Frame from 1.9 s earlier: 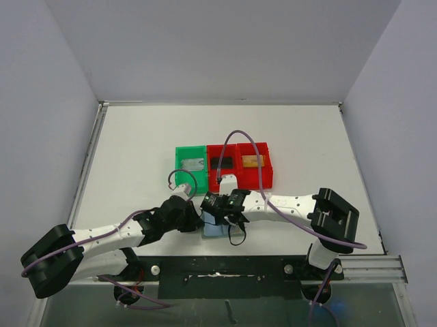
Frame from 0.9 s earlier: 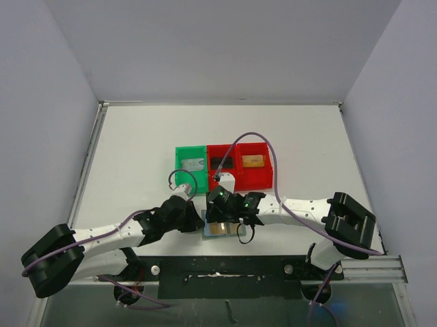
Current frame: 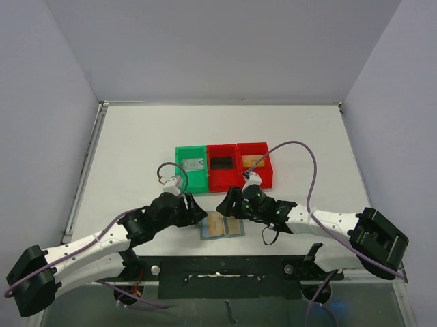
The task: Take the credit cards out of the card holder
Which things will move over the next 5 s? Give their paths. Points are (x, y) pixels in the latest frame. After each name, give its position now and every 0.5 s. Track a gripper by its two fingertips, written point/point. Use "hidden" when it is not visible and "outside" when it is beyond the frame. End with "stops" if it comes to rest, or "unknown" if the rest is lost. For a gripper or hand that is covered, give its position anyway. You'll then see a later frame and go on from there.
gold credit card: (215, 224) (215, 224) (215, 224) (215, 224) (218, 223) (221, 223) (224, 223) stops
robot's left gripper: (197, 215)/(206, 214) (208, 220)/(215, 219) (207, 225)/(211, 225) (208, 225)/(210, 225) (208, 225)/(210, 225) (208, 225)/(210, 225) (207, 225)/(209, 225) (210, 222)/(214, 222) (217, 226)/(219, 226) stops
robot's right gripper: (218, 209)/(228, 210) (218, 213)/(225, 215) (217, 217)/(223, 219) (219, 221)/(220, 221) (222, 219)/(223, 219) (223, 219)/(224, 219) (229, 218)/(229, 218) (231, 219)/(231, 219) (231, 220)/(232, 220) (228, 221)/(230, 222) (225, 221)/(226, 222)

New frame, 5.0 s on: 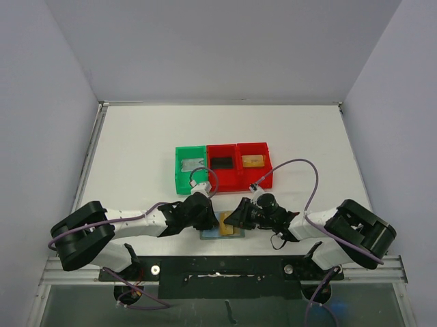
gold credit card: (227, 223) (227, 223) (234, 212) (246, 184) (258, 155) (251, 157) hidden hidden hidden hidden hidden
robot's left gripper: (217, 224)/(218, 224) (217, 224)/(218, 224) (208, 220)/(219, 219) (191, 204)/(206, 204) (165, 182)/(182, 181) (154, 179)/(172, 178) stops
robot's right gripper: (225, 221)/(226, 222) (227, 221)/(227, 221) (235, 210)/(235, 210) (254, 180)/(254, 180) (269, 153)/(269, 153) (255, 153)/(255, 153) (253, 158)/(253, 158) (252, 155)/(252, 155) (252, 158)/(253, 155) (252, 157)/(253, 154) (250, 154)/(250, 151)

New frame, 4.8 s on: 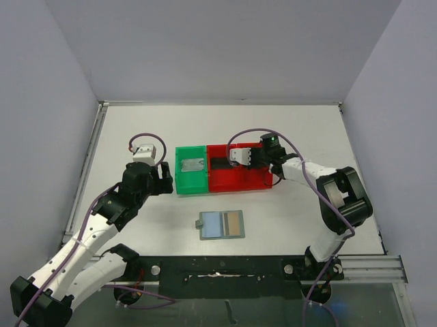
robot's right gripper: (252, 157)/(252, 153) (250, 155)/(250, 152) (250, 158)/(250, 154) (249, 158)/(249, 154) (249, 159)/(249, 154) (249, 159)/(249, 154) (248, 157)/(249, 149) (249, 158)/(249, 151) (250, 165)/(251, 156) (249, 149)/(256, 139) (253, 152)/(257, 152)

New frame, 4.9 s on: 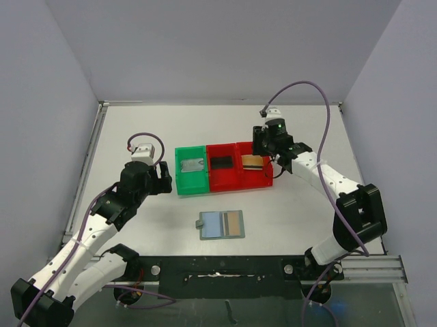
robot's left gripper: (152, 178)/(170, 178) (152, 178)/(171, 178) (153, 179)/(171, 178) (152, 178)/(171, 178) (152, 178)/(170, 178) (151, 178)/(169, 178) (167, 169)/(182, 166) (215, 201)/(223, 201) (210, 219)/(220, 219) (202, 221)/(214, 221) (204, 221)/(210, 221)
robot's right gripper: (253, 146)/(260, 146) (250, 165)/(253, 165) (249, 170)/(252, 170) (248, 168)/(251, 168) (248, 162)/(252, 163) (246, 151)/(256, 152) (243, 177)/(254, 179) (240, 197)/(246, 198) (237, 203)/(242, 204) (233, 214)/(238, 214) (235, 217)/(237, 217)

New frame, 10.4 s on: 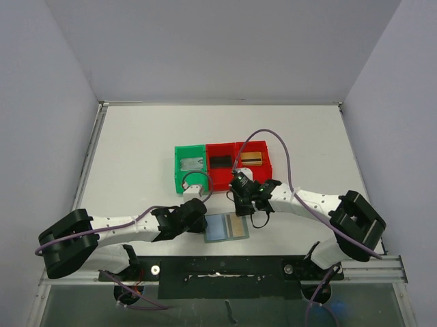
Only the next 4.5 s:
robot's left gripper: (205, 224)/(206, 224) (206, 224)/(207, 224) (207, 221)/(217, 222) (211, 223)/(225, 225) (214, 222)/(220, 223) (210, 222)/(220, 224) (202, 226)/(215, 229) (204, 227)/(212, 228) stops
robot's right gripper: (237, 214)/(237, 214) (233, 212)/(240, 211) (235, 214)/(240, 213) (234, 213)/(241, 212) (239, 215)/(247, 214) (237, 211)/(245, 211) (232, 217)/(239, 216) (235, 218)/(237, 218) (237, 216)/(238, 216) (230, 212)/(232, 212)

